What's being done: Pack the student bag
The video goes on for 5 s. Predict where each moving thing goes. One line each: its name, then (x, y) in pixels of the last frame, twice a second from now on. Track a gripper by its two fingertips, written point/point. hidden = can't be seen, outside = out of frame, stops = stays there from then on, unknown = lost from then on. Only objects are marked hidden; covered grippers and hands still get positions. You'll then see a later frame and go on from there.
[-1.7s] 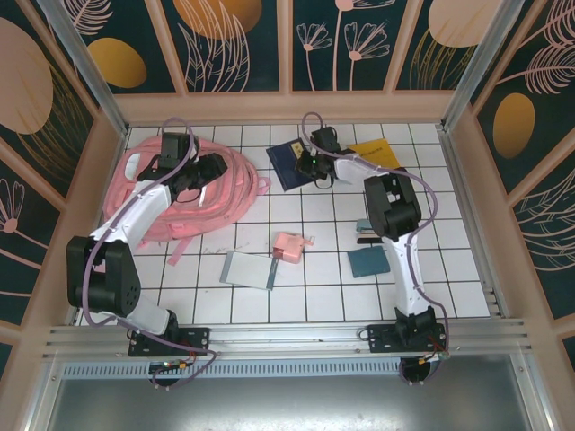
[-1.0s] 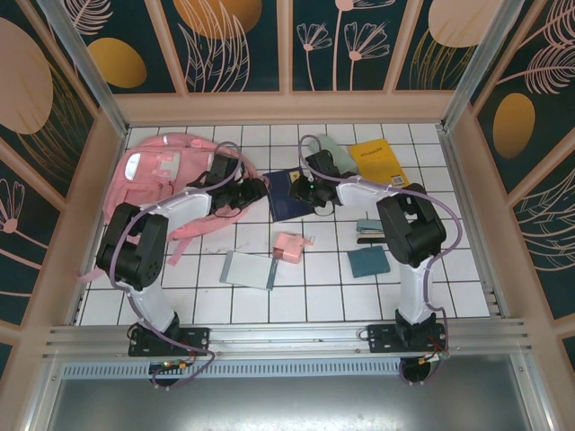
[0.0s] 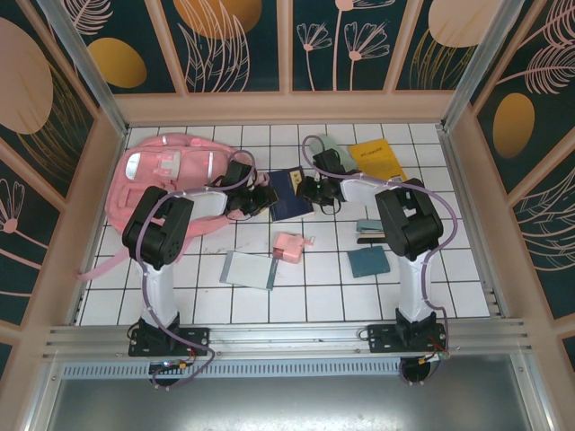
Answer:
navy blue notebook: (288, 194) (278, 189) (276, 188) (276, 188) (281, 190) (287, 191) (294, 193) (298, 188) (302, 181) (305, 171) (308, 162)
robot's left gripper: (268, 205)/(275, 200) (284, 192)/(288, 186) (275, 196)/(281, 192) (257, 186)/(263, 182) (269, 192)/(274, 188) (271, 203)/(278, 198) (272, 204)/(279, 199) (275, 198)/(280, 192) (288, 193)/(292, 188) (288, 199)/(289, 198) (299, 176)/(300, 175)
robot's right gripper: (300, 194)/(309, 197) (297, 195)/(306, 199) (298, 198)/(302, 199) (283, 195)/(283, 195) (309, 201)/(309, 201) (310, 193)/(318, 195) (309, 198)/(317, 200) (308, 198)/(316, 200) (308, 198)/(315, 200) (303, 195)/(316, 199) (317, 167)/(328, 178)

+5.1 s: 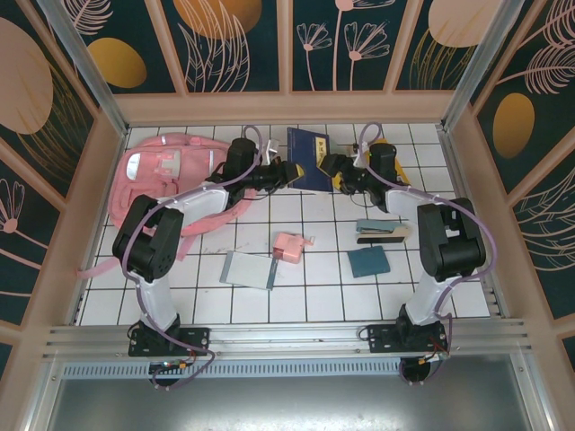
navy blue notebook: (309, 160) (312, 156) (313, 154) (311, 156) (308, 161) (304, 163) (302, 163) (297, 165) (294, 168) (291, 169) (283, 171)
robot's left gripper: (300, 174)/(301, 173) (304, 168)/(304, 167) (304, 165)/(305, 164) (298, 169)/(299, 168) (261, 157)/(271, 153) (225, 177)/(240, 175) (224, 177)/(239, 177) (216, 173)/(231, 172) (210, 181)/(226, 181) (213, 183)/(226, 182) (219, 178)/(219, 178)
robot's right gripper: (318, 164)/(327, 176) (319, 158)/(321, 168) (319, 158)/(320, 172) (323, 161)/(323, 161) (323, 166)/(324, 167) (316, 165)/(317, 166) (314, 165)/(315, 166) (309, 168)/(310, 169) (306, 171)/(307, 172) (304, 172)/(305, 173) (295, 174)/(296, 175)

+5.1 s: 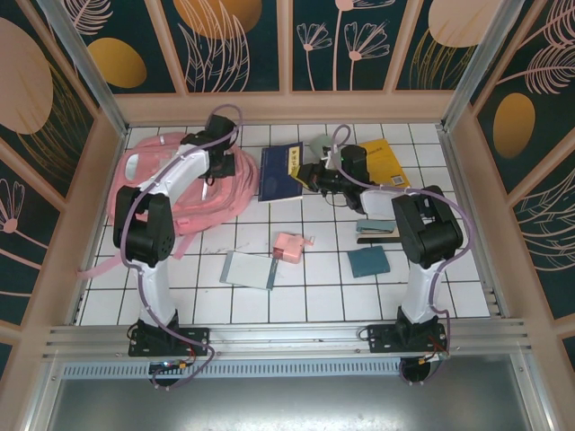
pink backpack: (182, 184) (193, 179) (205, 174) (211, 171) (211, 172) (208, 173) (208, 172) (208, 171) (208, 172) (203, 175) (198, 176)
robot's left gripper: (218, 172)/(219, 172) (224, 141)/(225, 141) (224, 135)/(224, 135) (224, 133)/(224, 133) (223, 136)/(223, 136) (224, 141)/(224, 141) (219, 139)/(220, 139) (217, 135)/(217, 135) (222, 137)/(222, 137) (218, 151)/(219, 151) (218, 160)/(229, 155)
robot's right gripper: (293, 174)/(294, 175) (272, 163)/(273, 164) (229, 163)/(229, 164) (204, 165)/(209, 173) (222, 165)/(234, 178) (234, 176)/(235, 176) (204, 171)/(204, 171) (209, 169)/(227, 182) (238, 179)/(259, 191) (303, 164)/(323, 176) (377, 158)/(393, 172)

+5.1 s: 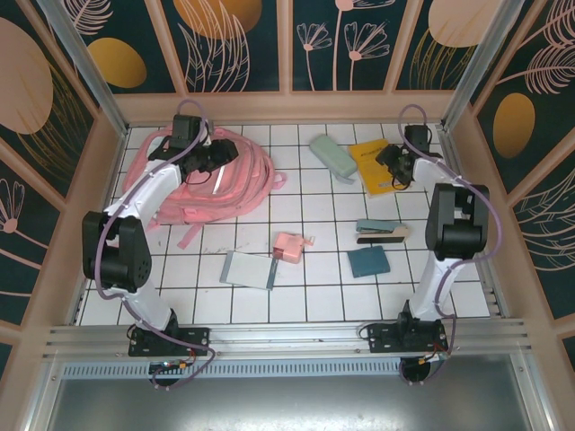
yellow book: (379, 166) (367, 163) (354, 173) (345, 186) (348, 188) (348, 188) (340, 185) (343, 182) (346, 178) (343, 173) (334, 172)
mint green pencil case: (333, 156) (328, 156) (318, 155) (311, 154) stops
robot's left gripper: (224, 158)/(234, 152) (243, 158)/(253, 153) (260, 161)/(271, 157) (291, 164)/(301, 161) (320, 179)/(329, 178) (320, 189)/(326, 188) (315, 183)/(318, 182) (322, 188)/(325, 187) (319, 186)/(325, 186) (257, 152)/(268, 151) (238, 176)/(250, 177)
robot's right gripper: (383, 159)/(397, 172) (366, 165)/(380, 175) (330, 175)/(344, 185) (336, 190)/(350, 200) (356, 186)/(373, 198) (357, 194)/(372, 205) (344, 189)/(356, 200) (345, 176)/(353, 187) (350, 186)/(352, 189) (347, 177)/(349, 180) (338, 179)/(340, 182)

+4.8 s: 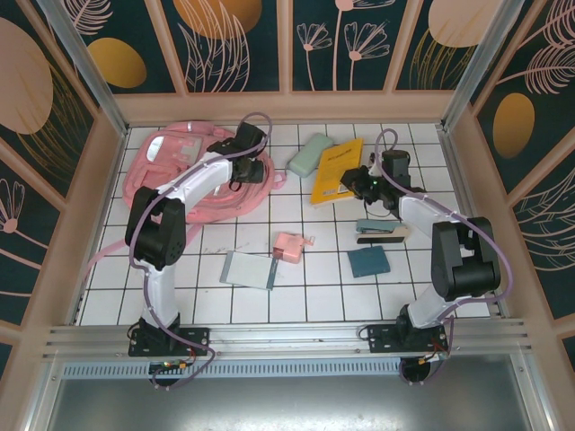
yellow book: (337, 172) (331, 172) (318, 165) (291, 157) (245, 158) (215, 165) (210, 169) (208, 168) hidden hidden hidden
robot's left gripper: (242, 174)/(255, 175) (231, 174)/(245, 176) (234, 179)/(235, 179) (219, 144)/(220, 144) (200, 131)/(201, 131) (203, 131)/(204, 131) (203, 129)/(203, 129) (204, 131)/(204, 131) (208, 133)/(208, 133) (206, 132)/(206, 132) (207, 137)/(207, 137)
robot's right gripper: (340, 179)/(343, 181) (335, 180)/(337, 182) (326, 176)/(328, 178) (300, 163)/(302, 166) (251, 165)/(252, 167) (207, 166)/(209, 169) (208, 172)/(219, 179) (222, 178)/(224, 179) (205, 173)/(206, 174) (201, 171)/(212, 179) (223, 172)/(239, 179)

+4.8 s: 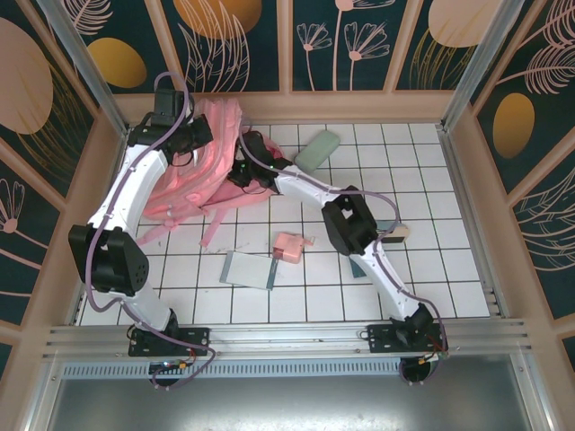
flat white pad with grey-blue edges: (249, 270) (249, 270) (249, 270) (249, 270) (252, 265) (262, 248) stops
pink pencil sharpener: (289, 247) (289, 247) (289, 247) (289, 247) (291, 245) (299, 239) (299, 237) (300, 236) hidden hidden hidden
robot's left gripper: (205, 133)/(205, 133) (212, 148)/(212, 148) (219, 161)/(219, 161) (211, 168)/(220, 164) (209, 182)/(218, 178) (226, 229)/(234, 225) (237, 232)/(246, 228) (240, 239)/(248, 236) (239, 250)/(248, 247) (237, 244)/(246, 241) (237, 251)/(244, 249)
robot's right gripper: (209, 168)/(223, 176) (244, 181)/(261, 185) (256, 213)/(271, 214) (235, 252)/(247, 248) (244, 257)/(253, 254) (254, 245)/(267, 240) (263, 269)/(280, 267) (266, 271)/(285, 271) (274, 250)/(293, 252) (274, 246)/(293, 249) (272, 246)/(288, 249)

